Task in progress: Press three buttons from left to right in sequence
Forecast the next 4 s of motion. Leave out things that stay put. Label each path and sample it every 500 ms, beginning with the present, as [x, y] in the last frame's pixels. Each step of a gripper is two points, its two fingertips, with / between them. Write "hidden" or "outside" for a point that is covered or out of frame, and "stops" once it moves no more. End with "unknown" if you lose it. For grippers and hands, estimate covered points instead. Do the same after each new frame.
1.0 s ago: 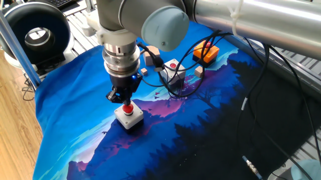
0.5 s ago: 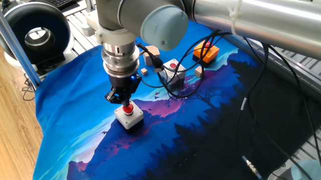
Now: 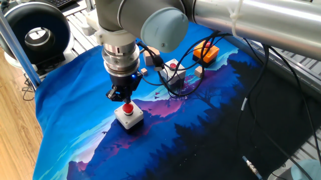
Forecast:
gripper: [127, 102]/[127, 102] [129, 104]/[129, 104] [129, 107]/[129, 107] [129, 108]/[129, 108] [129, 108]/[129, 108] [128, 109]/[129, 108] [127, 109]/[127, 109] [126, 104]/[126, 104] [122, 84]/[122, 83]

